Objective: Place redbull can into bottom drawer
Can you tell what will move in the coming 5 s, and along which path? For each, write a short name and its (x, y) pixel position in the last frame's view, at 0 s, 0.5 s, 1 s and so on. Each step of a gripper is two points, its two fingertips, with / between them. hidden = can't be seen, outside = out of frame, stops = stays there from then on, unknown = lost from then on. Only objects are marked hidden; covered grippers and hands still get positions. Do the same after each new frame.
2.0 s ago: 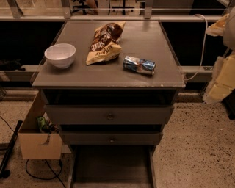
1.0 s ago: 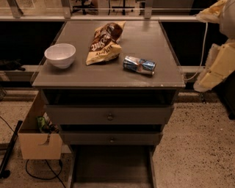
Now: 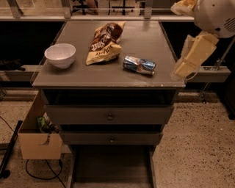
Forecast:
robot gripper with yellow fingers: (173, 77)/(172, 9) (169, 71)/(169, 6) (165, 64)/(167, 4) (164, 61)/(168, 5) (166, 62)/(175, 15) (162, 65)/(171, 22) (155, 69)/(165, 29) (146, 76)/(154, 36) (142, 80)/(149, 44) (143, 76)/(150, 43) (142, 76)/(148, 46)

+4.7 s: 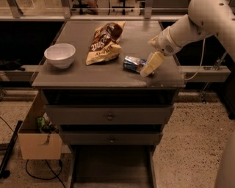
Red Bull can: (140, 66) (140, 66) (139, 65) (139, 65) (138, 64) (138, 64) (142, 58) (148, 59) (155, 76) (161, 94) (161, 102)
robot gripper with yellow fingers: (142, 75)/(149, 42) (142, 77)/(148, 47) (141, 76)/(146, 51) (140, 73)/(145, 54) (139, 70)/(144, 57) (139, 69)/(143, 57) (143, 64)/(147, 51) (150, 66)/(154, 50) (157, 85)/(162, 66) (162, 104)/(167, 84) (162, 113)/(167, 92)

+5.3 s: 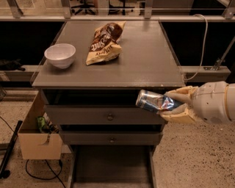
Red Bull can: (160, 104) (150, 128) (139, 148) (133, 155) (129, 158) (128, 160) (131, 164) (127, 163) (120, 162) (120, 163) (119, 166)
robot gripper with yellow fingers: (162, 115)/(166, 94) (150, 139)/(155, 118) (140, 160)/(144, 138) (134, 166)/(137, 146) (129, 168)/(133, 150) (128, 169)/(133, 153) (130, 172)/(135, 158) (126, 170)/(131, 157) (120, 168)/(125, 156) (120, 169)/(124, 157) (119, 172)/(124, 161)

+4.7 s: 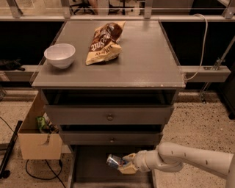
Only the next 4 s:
Red Bull can: (119, 163) (119, 168) (118, 169) (116, 168) (115, 167) (115, 168) (115, 168) (116, 167) (115, 169)
robot gripper with yellow fingers: (119, 169)/(123, 158) (119, 173)/(124, 162) (118, 174)/(123, 164) (116, 173)/(121, 163) (115, 172)/(120, 163) (115, 172)/(120, 163) (115, 171)/(120, 163) (116, 173)/(122, 161) (116, 180)/(125, 158)

